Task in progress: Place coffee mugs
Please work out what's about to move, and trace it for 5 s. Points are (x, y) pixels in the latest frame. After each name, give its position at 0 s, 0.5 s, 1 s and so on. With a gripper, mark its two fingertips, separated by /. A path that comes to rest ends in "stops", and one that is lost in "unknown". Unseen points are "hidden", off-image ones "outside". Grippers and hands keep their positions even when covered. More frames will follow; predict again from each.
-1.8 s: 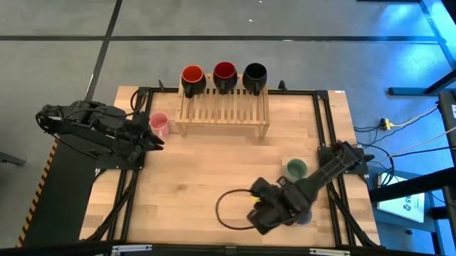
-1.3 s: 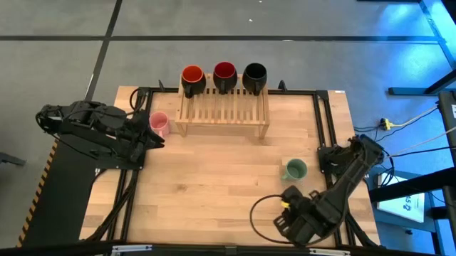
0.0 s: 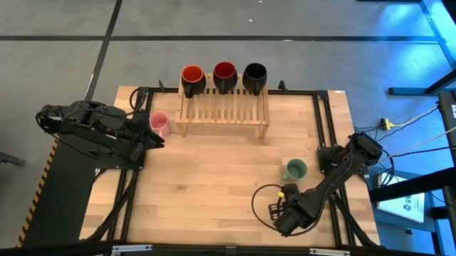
lavender mug: hidden hidden hidden (255, 174) (255, 174) (255, 174) (255, 174) (255, 174) (254, 174) (246, 166) (241, 136)
robot's right gripper: (289, 209)/(289, 209) (260, 205)/(260, 204) (249, 183)/(249, 183) (249, 183)/(250, 181) (250, 187)/(259, 181) (249, 193)/(256, 187) (254, 194)/(262, 189) (255, 188)/(262, 184) (258, 186)/(260, 185) (254, 180)/(255, 180) (235, 150)/(236, 149)

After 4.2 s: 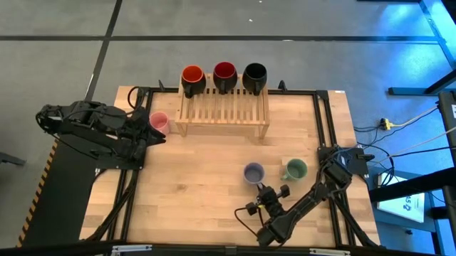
lavender mug: (254, 174) (240, 161) (242, 119) (254, 102) stops
robot's right gripper: (258, 185)/(259, 184) (244, 172)/(245, 172) (240, 131)/(241, 131) (260, 118)/(261, 118) (259, 113)/(260, 113) (258, 114)/(259, 114) (253, 115)/(260, 114) (253, 116)/(265, 115) (250, 167)/(261, 165) (267, 191)/(279, 192) (265, 179)/(276, 179)

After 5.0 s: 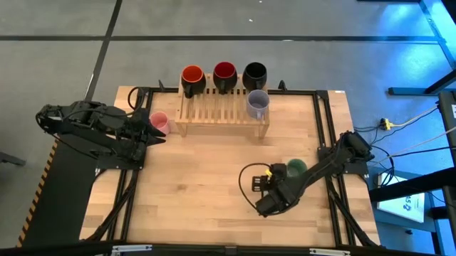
green mug: (294, 170) (295, 171) (296, 173) (297, 174) (297, 174) (289, 171) (270, 164) (244, 153) (236, 135) (229, 116) (227, 107)
robot's right gripper: (265, 179)/(276, 179) (269, 177)/(279, 174) (280, 194)/(290, 189) (287, 192)/(299, 192) (286, 187)/(298, 188) (292, 186)/(294, 186) (280, 186)/(281, 186) (246, 167)/(247, 166) (223, 143)/(224, 142) (227, 129)/(228, 128) (228, 120)/(229, 119)

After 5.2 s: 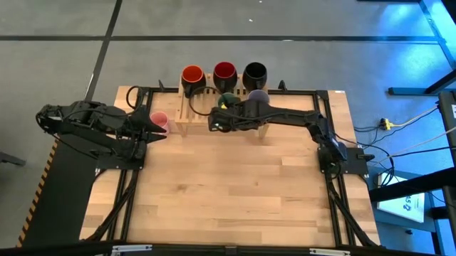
robot's left gripper: (166, 132)/(167, 137) (166, 132)/(167, 137) (166, 132)/(167, 137) (166, 132)/(167, 137) (163, 139)/(164, 143) (158, 120)/(160, 124) (155, 109)/(158, 113) stops
robot's right gripper: (228, 121)/(228, 121) (226, 119)/(229, 119) (221, 114)/(230, 114) (220, 124)/(230, 122) (226, 181)/(234, 174) (236, 196)/(244, 188) (237, 193)/(245, 186) stops

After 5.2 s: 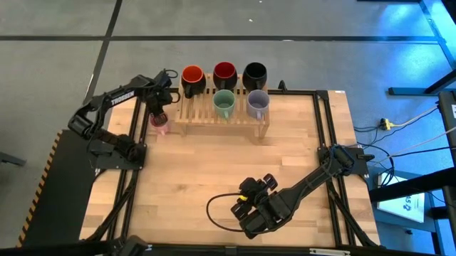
pink mug: (160, 122) (155, 122) (161, 123) (167, 123) (171, 123) (173, 120) (175, 117) (175, 119) (188, 112) (194, 106) (195, 101)
robot's left gripper: (157, 113)/(157, 114) (151, 113)/(151, 113) (152, 123)/(152, 124) (158, 123)/(159, 124) (164, 114)/(164, 114) (165, 112)/(166, 113) (165, 113)/(165, 113) (162, 112)/(165, 114) (147, 91)/(150, 95) stops
robot's right gripper: (239, 192)/(248, 185) (239, 190)/(247, 182) (219, 188)/(226, 179) (185, 165)/(192, 154) (181, 139)/(187, 129) (180, 134)/(185, 124) (180, 127)/(182, 123) (182, 128)/(182, 127) (195, 124)/(196, 123) (197, 117)/(198, 117) (196, 112)/(197, 111)

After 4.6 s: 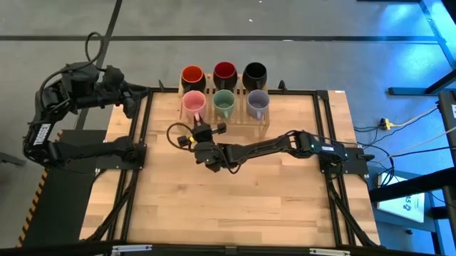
robot's left gripper: (147, 89)/(150, 93) (147, 89)/(150, 93) (147, 89)/(150, 93) (147, 89)/(150, 93) (147, 90)/(150, 93) (161, 110)/(160, 115) (172, 131)/(172, 131) (180, 134)/(180, 134) (186, 140)/(186, 141) (180, 148)/(180, 148) unknown
robot's right gripper: (196, 116)/(197, 116) (196, 110)/(197, 110) (194, 111)/(196, 110) (192, 111)/(195, 110) (189, 114)/(199, 111) (176, 148)/(179, 140) (217, 149)/(217, 148) (255, 145)/(255, 144) (272, 142)/(272, 141) (280, 147)/(280, 146) unknown

